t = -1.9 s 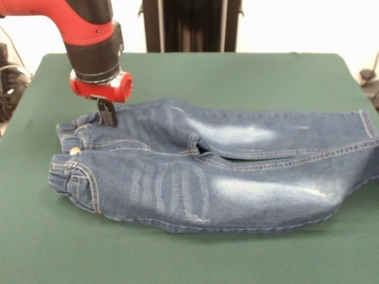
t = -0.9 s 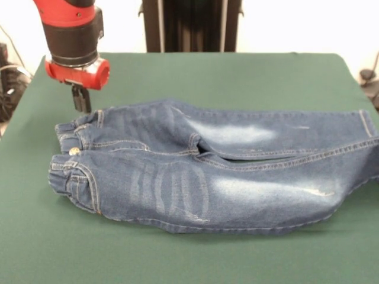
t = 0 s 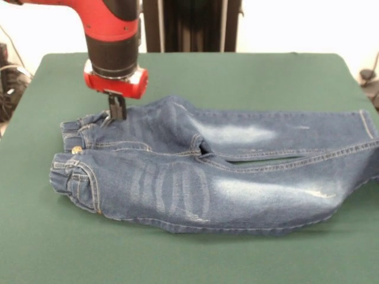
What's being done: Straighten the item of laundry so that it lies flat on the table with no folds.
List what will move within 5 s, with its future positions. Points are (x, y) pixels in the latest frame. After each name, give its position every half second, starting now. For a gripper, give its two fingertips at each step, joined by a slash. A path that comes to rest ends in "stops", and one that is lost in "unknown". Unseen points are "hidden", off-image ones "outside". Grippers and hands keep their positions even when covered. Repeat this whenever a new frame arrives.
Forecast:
gripper: (119, 118)/(119, 118) (123, 121)/(123, 121) (111, 120)/(111, 120) (114, 137)/(114, 137) (152, 156)/(152, 156) (161, 165)/(161, 165) (158, 166)/(158, 166) (157, 167)/(157, 167) (157, 167)/(157, 167) (155, 166)/(155, 166) (153, 166)/(153, 166)

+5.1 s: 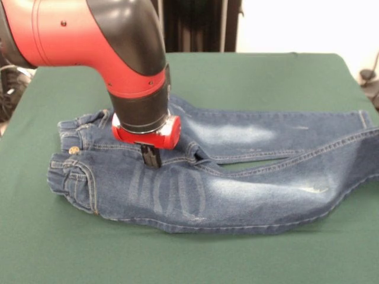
blue jeans: (207, 166) (207, 166) (202, 164) (199, 164) (198, 164) (195, 164) (182, 163) (168, 162) stops
gripper: (153, 166)/(153, 166) (153, 166)/(153, 166) (140, 166)/(140, 166) (133, 166)/(133, 166) (130, 166)/(130, 166) (124, 166)/(124, 166) (98, 162)/(98, 162) (81, 159)/(81, 159) (81, 159)/(81, 159) (85, 158)/(85, 158) (92, 152)/(92, 152)

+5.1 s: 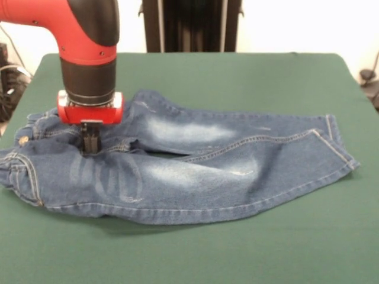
gripper: (95, 148)/(95, 148) (98, 131)/(98, 131) (95, 129)/(95, 129) (112, 127)/(112, 127) (146, 117)/(146, 117) (163, 88)/(163, 88) (183, 92)/(183, 92) (191, 126)/(191, 126) (192, 130)/(192, 130) (196, 130)/(196, 130) (206, 132)/(206, 132)

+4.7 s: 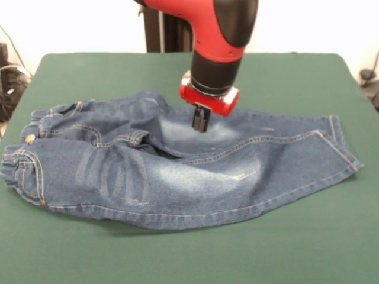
blue jeans: (171, 160) (172, 160) (173, 160) (184, 161) stops
gripper: (199, 130)/(199, 130) (206, 132)/(206, 132) (210, 132)/(210, 132) (247, 132)/(247, 132) (250, 134)/(250, 134) (227, 136)/(227, 136) (208, 135)/(208, 135) (209, 134)/(209, 134) (226, 116)/(226, 116) (238, 82)/(238, 82) (158, 85)/(158, 85)

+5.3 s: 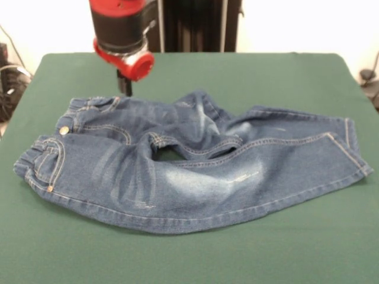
blue jeans: (186, 160) (186, 160) (186, 160) (176, 155) (153, 142) (145, 138) stops
gripper: (125, 94)/(125, 94) (127, 113)/(127, 113) (126, 113)/(126, 113) (116, 111)/(116, 111) (64, 93)/(64, 93) (46, 78)/(46, 78) (66, 83)/(66, 83) (111, 79)/(111, 79) (127, 67)/(127, 67) (139, 77)/(139, 77) (165, 108)/(165, 108)

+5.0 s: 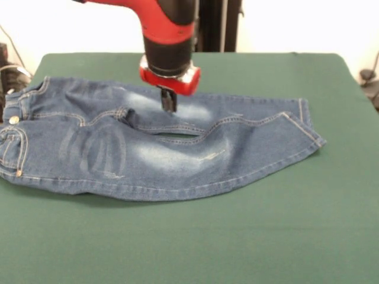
gripper: (172, 111)/(172, 111) (193, 87)/(193, 87) (206, 78)/(206, 78) (220, 117)/(220, 117) (234, 135)/(234, 135) (216, 138)/(216, 138) (185, 126)/(185, 126) (194, 99)/(194, 99) (229, 95)/(229, 95) (233, 102)/(233, 102) (229, 118)/(229, 118)

